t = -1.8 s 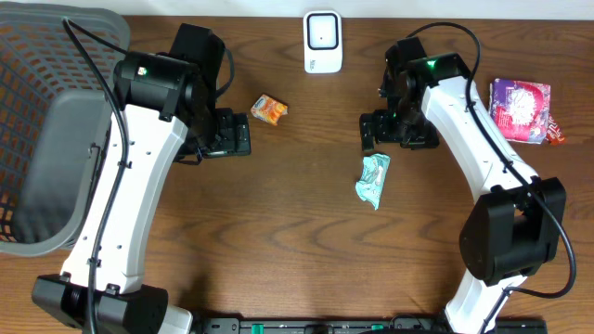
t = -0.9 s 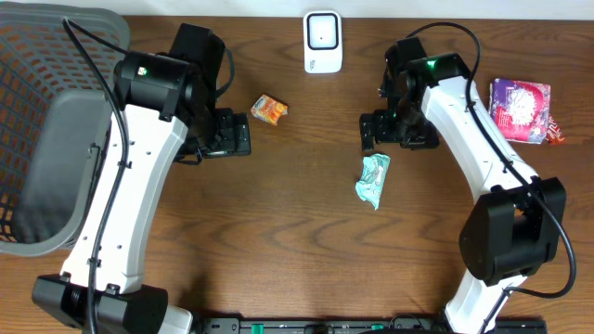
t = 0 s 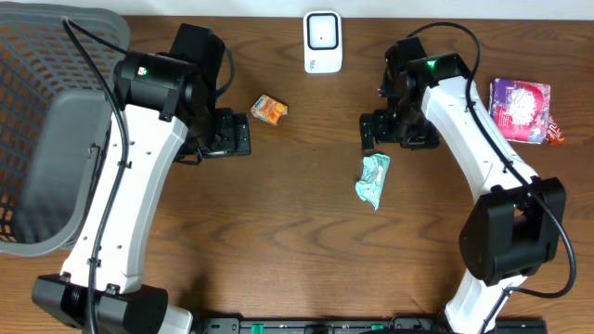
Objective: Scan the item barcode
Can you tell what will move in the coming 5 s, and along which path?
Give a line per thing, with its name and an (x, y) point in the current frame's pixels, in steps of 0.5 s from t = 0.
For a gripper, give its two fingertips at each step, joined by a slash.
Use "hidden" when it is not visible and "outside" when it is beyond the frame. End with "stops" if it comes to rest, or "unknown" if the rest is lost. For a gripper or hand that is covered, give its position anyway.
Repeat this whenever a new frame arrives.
robot's right gripper: (365, 147)/(409, 147) (365, 147)/(409, 147) (365, 147)/(409, 147) (365, 147)/(409, 147) (365, 147)/(409, 147) (365, 147)/(409, 147) (353, 137)/(396, 138) (341, 142)/(383, 141) (338, 153)/(380, 152) (353, 165)/(388, 167) (360, 179)/(385, 182)

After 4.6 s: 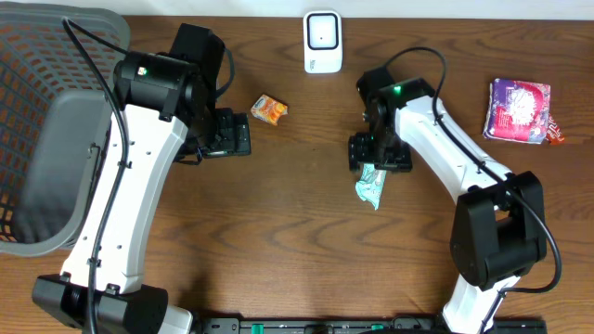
teal packet: (373, 181) (373, 182) (352, 90) (363, 41) (424, 54) (485, 67) (481, 86) (475, 101) hidden hidden (475, 101)
robot's right gripper: (355, 170)/(388, 172) (364, 179)/(386, 183) (362, 155)/(363, 155) (332, 28)/(333, 29) (347, 13)/(348, 13) (500, 64)/(501, 64) (478, 92)/(482, 93) (468, 60)/(513, 74) outside/(476, 3) (336, 71)/(383, 72) (329, 123)/(373, 122)

